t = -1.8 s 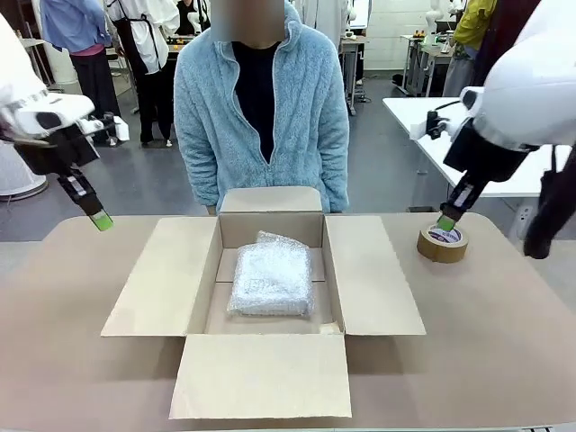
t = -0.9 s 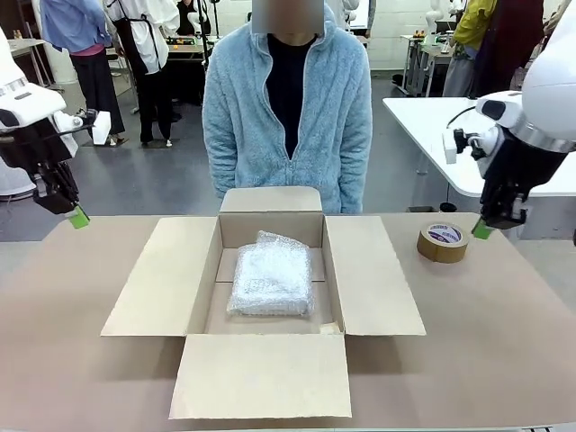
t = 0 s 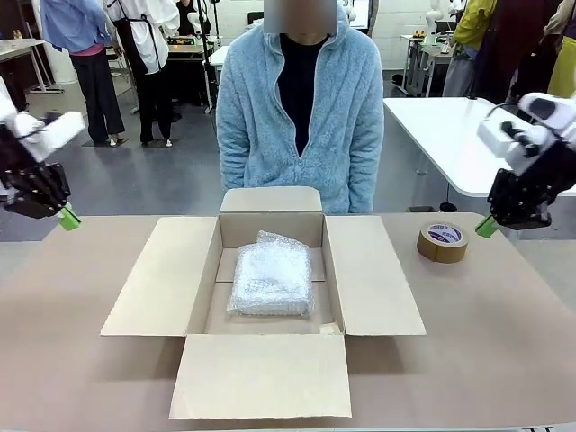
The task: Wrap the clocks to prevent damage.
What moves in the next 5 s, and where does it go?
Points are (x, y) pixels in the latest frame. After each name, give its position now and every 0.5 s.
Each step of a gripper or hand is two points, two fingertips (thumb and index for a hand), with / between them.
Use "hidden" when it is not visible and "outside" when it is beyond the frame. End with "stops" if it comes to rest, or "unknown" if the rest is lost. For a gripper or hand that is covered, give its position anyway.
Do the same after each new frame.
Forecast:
hand on the left: outside outside (226, 226)/(221, 238) (225, 226)/(220, 238) (225, 226)/(220, 237) (227, 219)/(222, 231) (234, 192)/(231, 202) (236, 190)/(230, 202) (217, 285)/(190, 315) (221, 274)/(196, 310) (246, 256)/(220, 286)
hand on the right: outside outside outside (333, 219)/(336, 232) (318, 185)/(317, 199) (315, 174)/(313, 186) (300, 198)/(304, 214) (289, 217)/(297, 237) (289, 218)/(298, 239) (289, 219)/(298, 239) (292, 204)/(298, 216)
robot's left gripper: (73, 228)/(74, 228) (47, 233)/(47, 233) (43, 240)/(43, 240) stops
robot's right gripper: (481, 233)/(482, 234) (489, 239)/(489, 239) (492, 245)/(492, 245) stops

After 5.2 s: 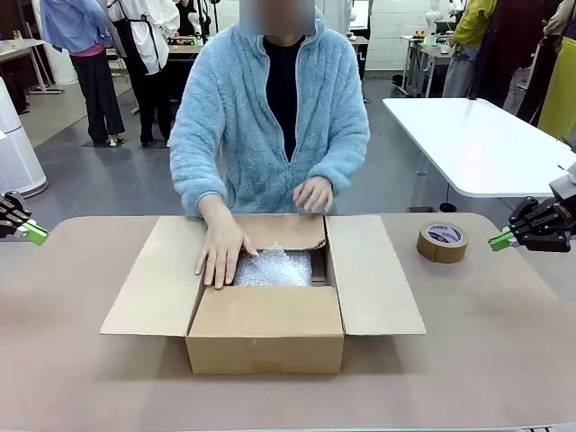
hand on the right: (294, 197)/(298, 204) (315, 214)/(319, 224) (331, 228)/(336, 239) (330, 227)/(335, 239) (332, 227)/(336, 239) (336, 229)/(340, 240) outside outside outside outside outside
robot's right gripper: (492, 246)/(492, 246) (492, 246)/(492, 246) (492, 246)/(492, 246) (492, 246)/(492, 246) (490, 248)/(490, 248) (453, 271)/(453, 272) (423, 273)/(423, 273) (424, 273)/(424, 273) (415, 275)/(415, 275) (395, 274)/(395, 274) (385, 266)/(385, 266)

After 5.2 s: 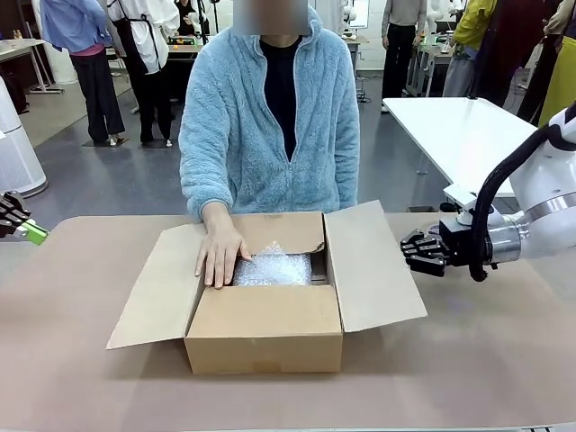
cardboard box: (268, 289) (264, 284) (248, 288) (241, 294) stops
hand on the left: (250, 259)/(228, 283) (250, 259)/(228, 283) (250, 259)/(228, 283) (250, 260)/(228, 284) (250, 260)/(229, 284) (250, 255)/(228, 280) (255, 204)/(242, 220) (233, 219)/(228, 231) (220, 227)/(215, 239) (221, 227)/(217, 239) (229, 226)/(224, 238)
robot's left gripper: (43, 242)/(43, 242) (43, 242)/(43, 242) (43, 242)/(43, 242) (43, 242)/(43, 242) (43, 242)/(43, 242) (43, 242)/(43, 242) (43, 242)/(43, 242) (43, 242)/(43, 242) (43, 242)/(43, 242) (69, 269)/(69, 269) (115, 284)/(115, 284)
robot's right gripper: (381, 259)/(382, 259) (361, 244)/(361, 244) (338, 238)/(339, 238) (321, 249)/(321, 249) (316, 250)/(316, 250) (311, 251)/(311, 251) stops

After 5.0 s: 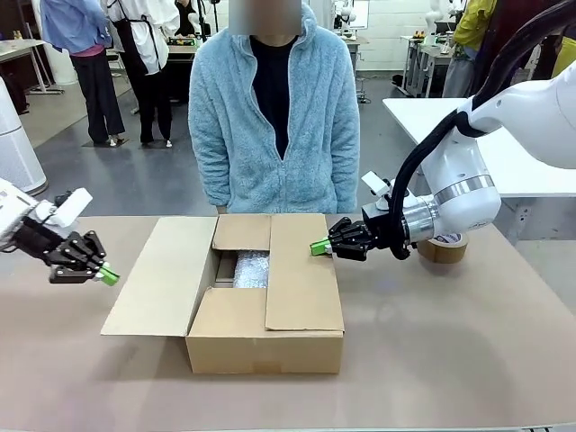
cardboard box: (239, 293) (238, 293) (237, 291) (239, 287) (250, 286) (263, 289) (265, 292) stops
brown tape roll: (443, 242) (443, 242) (443, 242) (443, 242) (443, 242) (443, 242) (443, 242) (430, 233) (365, 190) (309, 166) (278, 181)
hand on the left: (229, 226)/(224, 238) (231, 225)/(227, 238) (231, 225)/(227, 238) (230, 225)/(226, 238) (230, 225)/(226, 238) (230, 225)/(226, 237) (230, 223)/(226, 236) (236, 213)/(232, 225) (263, 170)/(260, 180) (280, 143)/(277, 152) (277, 166)/(273, 178)
hand on the right: outside outside outside outside outside outside outside (416, 219)/(434, 228) (357, 173)/(367, 183) (308, 147)/(311, 158) (282, 162)/(285, 173)
robot's left gripper: (115, 284)/(115, 284) (144, 279)/(144, 279) (142, 268)/(142, 268) (153, 252)/(154, 252) (181, 239)/(181, 239) (205, 254)/(205, 254) (216, 254)/(216, 254) (223, 265)/(223, 264) (218, 271)/(218, 271) stops

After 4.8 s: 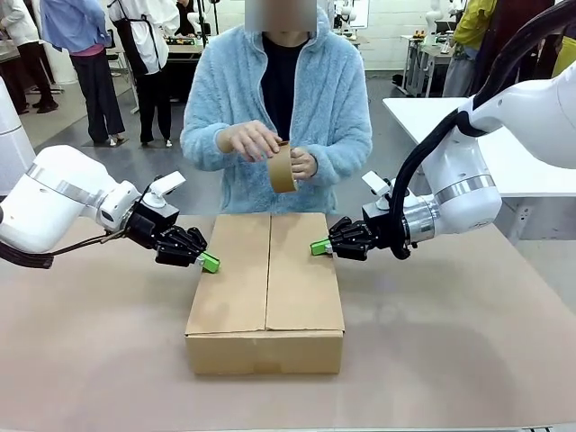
brown tape roll: (282, 167) (273, 201) (264, 234) (263, 230) (265, 228) (265, 231) (265, 231) (265, 215) (266, 200) (270, 192) (267, 192)
hand on the left: (282, 140)/(277, 151) (271, 204)/(267, 217) (260, 268)/(257, 283) (262, 318)/(258, 330) (267, 341)/(262, 356) (272, 350)/(263, 366) (290, 337)/(271, 353) (295, 330)/(270, 354) (300, 325)/(269, 355) stops
hand on the right: (287, 151)/(287, 161) (275, 178)/(282, 190) (263, 204)/(276, 218) (261, 200)/(274, 216) (265, 201)/(277, 218) (265, 204)/(276, 222) (265, 204)/(277, 223) (263, 188)/(275, 205) (264, 173)/(275, 188) (268, 167)/(278, 180) (266, 170)/(275, 182)

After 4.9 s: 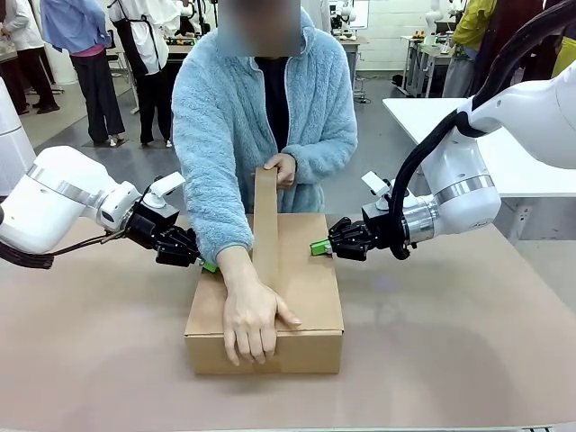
brown tape roll: (266, 190) (268, 200) (269, 211) (269, 215) (270, 215) (274, 203) (371, 214) (446, 249) stops
hand on the left: (300, 323)/(269, 355) (300, 316)/(272, 349) (301, 309)/(276, 343) (304, 261)/(290, 292) (290, 212)/(289, 231) (291, 212)/(294, 223) (285, 217)/(293, 224) (283, 213)/(291, 220) (270, 202)/(274, 207) (227, 219)/(223, 230) (219, 223)/(214, 236)
hand on the right: (265, 167)/(275, 179) (267, 182)/(276, 191) (269, 196)/(278, 204) (269, 203)/(280, 210) (269, 200)/(280, 208) (275, 190)/(284, 200) (362, 199)/(375, 208) (411, 224)/(424, 232) (348, 193)/(355, 202) outside outside
robot's left gripper: (219, 269)/(219, 269) (219, 269)/(219, 269) (219, 269)/(219, 269) (219, 269)/(219, 269) (219, 269)/(219, 269) (219, 269)/(219, 269) (219, 269)/(219, 269) (219, 269)/(219, 269) (219, 269)/(219, 269) (216, 257)/(216, 257) (177, 211)/(177, 211)
robot's right gripper: (311, 249)/(311, 249) (311, 249)/(311, 249) (311, 249)/(311, 250) (311, 250)/(311, 250) (311, 250)/(311, 250) (311, 250)/(311, 250) (311, 250)/(311, 250) (311, 250)/(311, 250) (311, 249)/(311, 250) (314, 247)/(314, 247) (349, 224)/(349, 225)

